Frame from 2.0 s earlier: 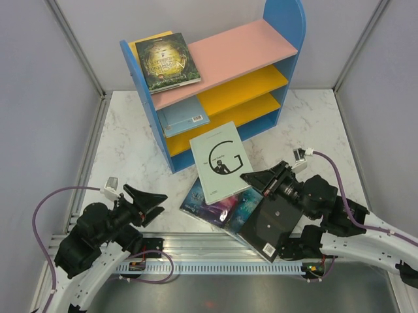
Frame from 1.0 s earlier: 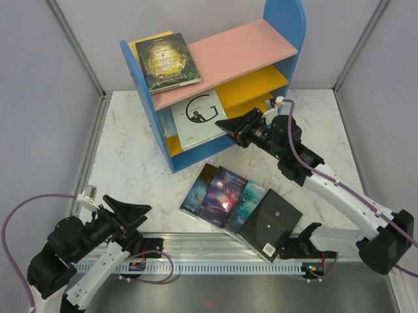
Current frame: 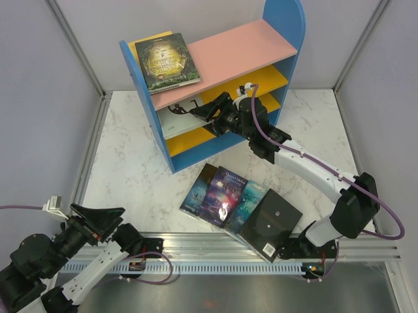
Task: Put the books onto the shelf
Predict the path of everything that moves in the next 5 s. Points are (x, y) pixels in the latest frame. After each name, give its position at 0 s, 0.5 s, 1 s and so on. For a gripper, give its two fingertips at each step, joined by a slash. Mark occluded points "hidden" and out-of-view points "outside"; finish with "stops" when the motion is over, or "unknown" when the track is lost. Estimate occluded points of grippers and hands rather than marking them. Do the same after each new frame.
purple Robinson Crusoe book: (223, 196) (223, 196) (223, 196) (223, 196) (223, 196) (227, 196) (213, 190) (201, 183) (202, 179) (208, 174) (218, 164)
robot's left gripper: (121, 217)/(123, 208) (129, 217)/(133, 207) (167, 214)/(180, 206) (193, 207)/(208, 203) (204, 208)/(215, 206) (221, 213)/(223, 212) (200, 208)/(202, 207) (190, 199)/(190, 198) (194, 196)/(194, 195) (199, 192)/(199, 191) (199, 189)/(199, 188)
robot's right gripper: (191, 111)/(198, 121) (203, 117)/(217, 130) (234, 136)/(250, 143) (256, 185)/(274, 193) (260, 188)/(278, 197) (257, 187)/(277, 196) (244, 181)/(257, 189) (236, 181)/(243, 191) (228, 196)/(235, 205) (223, 189)/(227, 199) (225, 186)/(225, 188)

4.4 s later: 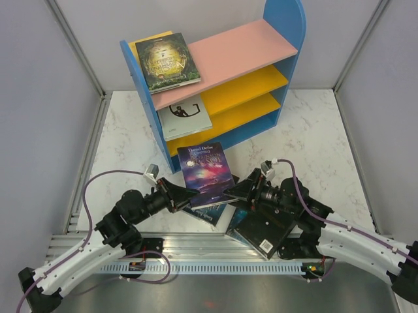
purple Robinson Crusoe book: (206, 175) (217, 166) (228, 156) (238, 146) (221, 131) (205, 118) (199, 112) (193, 107) (187, 102) stops
robot's left gripper: (199, 192)/(199, 191) (199, 189)/(198, 188) (196, 202)/(197, 192) (184, 212)/(187, 200) (180, 213)/(184, 202) (172, 216)/(176, 205) (165, 216)/(170, 206) (154, 216)/(160, 206) (152, 217)/(159, 207) (162, 214)/(175, 205) (176, 200)/(195, 194)
robot's right gripper: (224, 192)/(228, 201) (225, 187)/(225, 188) (240, 190)/(240, 191) (252, 168)/(253, 170) (246, 147)/(248, 148) (214, 136)/(216, 138) (197, 121)/(198, 123) (195, 111)/(197, 116) (218, 104)/(232, 118) (240, 154)/(256, 164) (233, 172)/(245, 184)

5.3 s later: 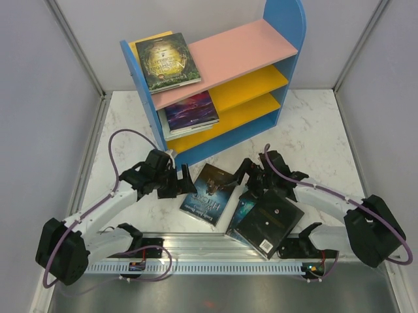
blue Wuthering Heights book: (210, 194) (210, 194) (210, 193) (216, 193) (230, 198) (218, 196) (215, 195) (212, 194) (208, 192) (203, 190) (196, 189)
robot's left gripper: (177, 195)/(195, 191) (179, 203)/(197, 199) (190, 201)/(205, 195) (192, 207)/(205, 203) (188, 210)/(200, 204) (192, 202)/(201, 194) (197, 191)/(199, 189) (202, 189)/(202, 187) (202, 190)/(202, 188) (192, 185)/(193, 183) (185, 184)/(187, 182)
robot's right gripper: (226, 184)/(239, 197) (214, 194)/(230, 204) (205, 197)/(218, 209) (220, 205)/(222, 206) (235, 210)/(237, 212) (225, 208)/(225, 210) (223, 209)/(223, 211) (222, 206)/(221, 209) (228, 203)/(224, 212) (228, 201)/(226, 211) (217, 207)/(216, 213)

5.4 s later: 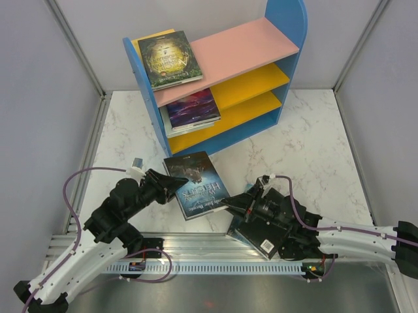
blue Wuthering Heights book: (197, 185) (195, 185) (200, 187) (247, 166) (267, 145) (256, 179) (245, 189) (304, 160) (296, 165) (295, 197) (305, 213)
robot's left gripper: (186, 182)/(187, 180) (185, 184)/(186, 181) (187, 190)/(188, 185) (171, 203)/(179, 193) (169, 205)/(178, 196) (168, 207)/(176, 198) (168, 207)/(177, 199) (169, 206)/(178, 199) (171, 207)/(181, 201) (172, 210)/(181, 205) (170, 210)/(179, 205)
robot's right gripper: (221, 200)/(220, 203) (216, 194)/(216, 198) (224, 193)/(224, 195) (265, 175)/(266, 178) (302, 151)/(303, 153) (275, 149)/(280, 148) (243, 144)/(250, 141) (297, 131)/(303, 129) (275, 143)/(282, 139) (296, 173)/(297, 165) (300, 187)/(297, 181)

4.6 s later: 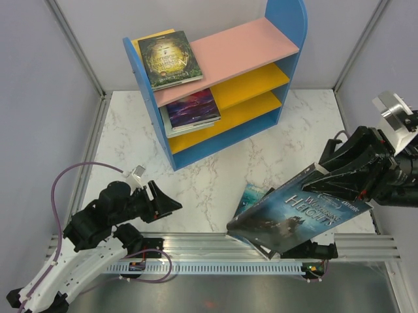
blue Wuthering Heights book: (298, 211) (307, 214) (228, 182) (242, 174) (248, 196) (255, 213) (260, 212) stops
robot's left gripper: (172, 211)/(181, 205) (170, 210)/(178, 204) (172, 209)/(182, 204) (172, 209)/(182, 204) (170, 210)/(179, 205) (169, 211)/(178, 207) (173, 211)/(181, 206) (174, 210)/(183, 205) (174, 210)/(183, 205) (179, 210)/(189, 204) (181, 208)/(191, 203)
robot's right gripper: (299, 183)/(298, 175) (303, 179)/(301, 173) (206, 162)/(212, 159) (228, 168)/(232, 165) (225, 161)/(248, 144) (266, 165)/(298, 147) (275, 233)/(270, 211) (323, 189)/(286, 183) (366, 280)/(315, 223) (317, 293)/(301, 233) (388, 244)/(320, 209)

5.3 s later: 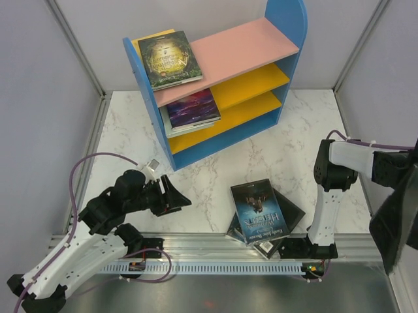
blue Wuthering Heights book: (259, 212) (259, 212) (259, 212) (259, 212) (259, 212) (259, 212) (259, 212) (266, 218) (263, 219) (259, 214) (249, 207)
robot's left gripper: (181, 207)/(190, 202) (178, 206)/(187, 200) (178, 205)/(187, 199) (178, 205)/(188, 199) (180, 205)/(191, 200) (188, 207)/(198, 203) (214, 203)/(224, 200) (233, 204)/(243, 201) (230, 210)/(239, 207) (229, 208)/(239, 204) (220, 200)/(230, 194)
robot's right gripper: outside/(394, 279) outside/(311, 293) (318, 221)/(288, 203) (237, 293)/(254, 235) (233, 154)/(255, 143) (261, 185)/(280, 191) (259, 179)/(273, 188) (257, 183)/(270, 191) (262, 185)/(263, 186) (261, 180)/(262, 182) (258, 173)/(259, 175)

